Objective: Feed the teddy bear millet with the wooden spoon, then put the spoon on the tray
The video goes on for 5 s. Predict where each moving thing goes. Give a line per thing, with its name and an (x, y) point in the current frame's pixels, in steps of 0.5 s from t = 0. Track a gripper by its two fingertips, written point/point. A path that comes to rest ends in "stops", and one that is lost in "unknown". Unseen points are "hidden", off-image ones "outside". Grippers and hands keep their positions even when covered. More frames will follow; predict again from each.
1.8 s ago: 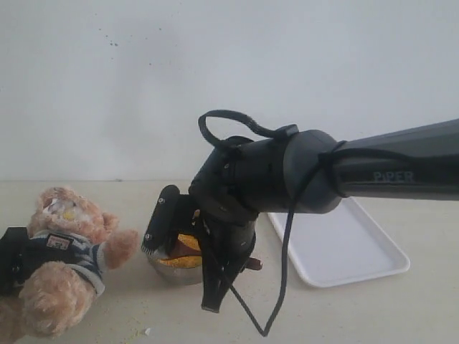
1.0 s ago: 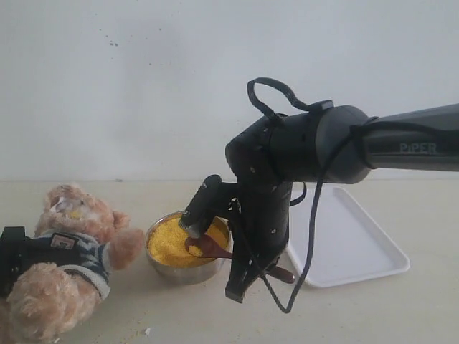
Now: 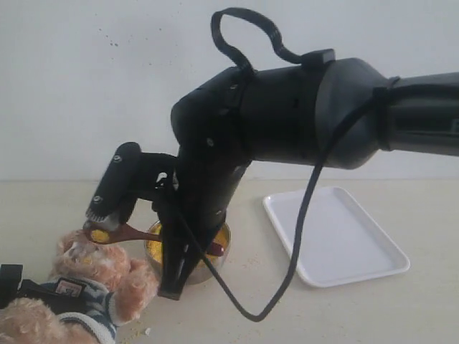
teddy bear in striped sweater: (70, 305) (70, 303) (70, 303) (70, 302) (70, 302) (70, 302) (70, 302) (70, 302) hidden hidden (69, 288)
dark wooden spoon: (151, 238) (118, 216) hidden hidden hidden hidden hidden (107, 230) (164, 223) (240, 214) (306, 209)
robot's left gripper: (79, 338)/(90, 308) (79, 336)/(90, 306) (79, 335)/(90, 305) (79, 335)/(90, 304) (79, 334)/(90, 303) (79, 334)/(90, 303) (79, 331)/(90, 300) (80, 329)/(91, 297) (81, 326)/(91, 295) (81, 323)/(90, 292) (81, 319)/(90, 288)
robot's right gripper: (186, 254)/(189, 242) (147, 231)/(151, 219) (153, 246)/(156, 234) (164, 250)/(166, 238) (148, 250)/(149, 238) (152, 243)/(153, 231) (146, 226)/(146, 214) (143, 238)/(143, 225) (139, 246)/(140, 233) (226, 204)/(233, 195) (325, 232)/(333, 226)

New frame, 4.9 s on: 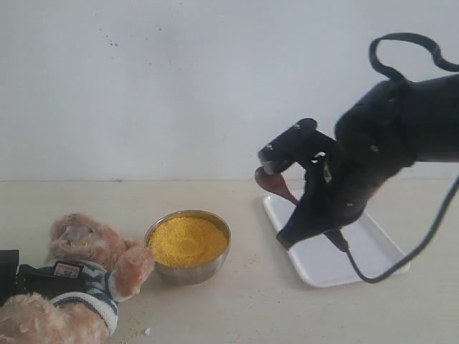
teddy bear in striped sweater: (69, 289) (68, 282) (65, 273) (61, 263) stops
dark wooden spoon: (301, 207) (330, 217) (335, 216) (333, 212) (325, 218) (323, 229) (322, 234) stops
robot's left gripper: (81, 319)/(90, 288) (81, 315)/(90, 287) (74, 281)/(87, 267) (59, 276)/(77, 265) (68, 270)/(83, 258) stops
robot's right gripper: (310, 227)/(318, 221) (342, 244)/(352, 242) (337, 237)/(347, 235) (333, 238)/(342, 236) (329, 240)/(337, 237) (328, 252)/(335, 249) (326, 251)/(334, 248) (322, 256)/(342, 248) (328, 181)/(347, 176) (350, 132)/(350, 132) outside

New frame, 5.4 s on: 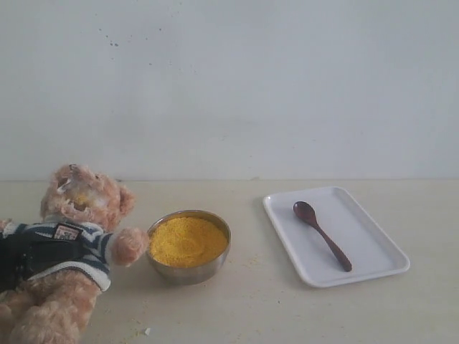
teddy bear in striped sweater: (63, 254) (63, 252) (63, 249) (63, 249) (63, 248) (63, 251) (64, 255) (67, 263) (72, 269) (72, 273) (66, 277)
robot's left gripper: (74, 263)/(87, 250) (76, 261)/(88, 248) (78, 257)/(89, 244) (79, 256)/(90, 243) (79, 256)/(90, 243) (79, 256)/(89, 243) (71, 264)/(86, 253) (81, 274)/(97, 264) (81, 279)/(98, 269) (76, 286)/(103, 261) (47, 272)/(76, 246)

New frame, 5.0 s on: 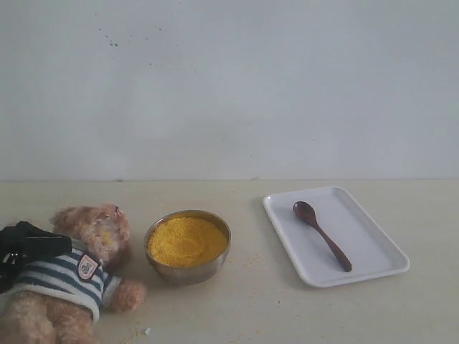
robot's left gripper: (47, 272)/(76, 246) (21, 271)/(56, 258) outside outside stops

